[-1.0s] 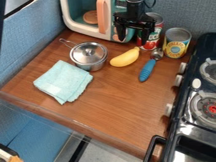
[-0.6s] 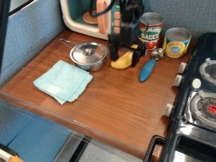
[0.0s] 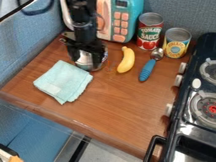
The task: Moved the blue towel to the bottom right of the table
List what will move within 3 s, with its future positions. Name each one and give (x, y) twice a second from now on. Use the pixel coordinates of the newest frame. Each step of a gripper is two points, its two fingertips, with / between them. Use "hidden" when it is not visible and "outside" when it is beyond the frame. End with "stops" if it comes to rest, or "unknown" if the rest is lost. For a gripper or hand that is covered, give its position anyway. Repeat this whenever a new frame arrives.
light blue towel: (63, 82) (63, 82) (63, 83) (73, 88) (89, 96) (106, 105) (116, 110)
black robot gripper: (75, 61)/(96, 68) (55, 63)/(74, 70) (50, 75)/(69, 83) (58, 82)/(78, 90) (75, 85)/(97, 93) (92, 88)/(116, 96) (103, 90)/(128, 98)

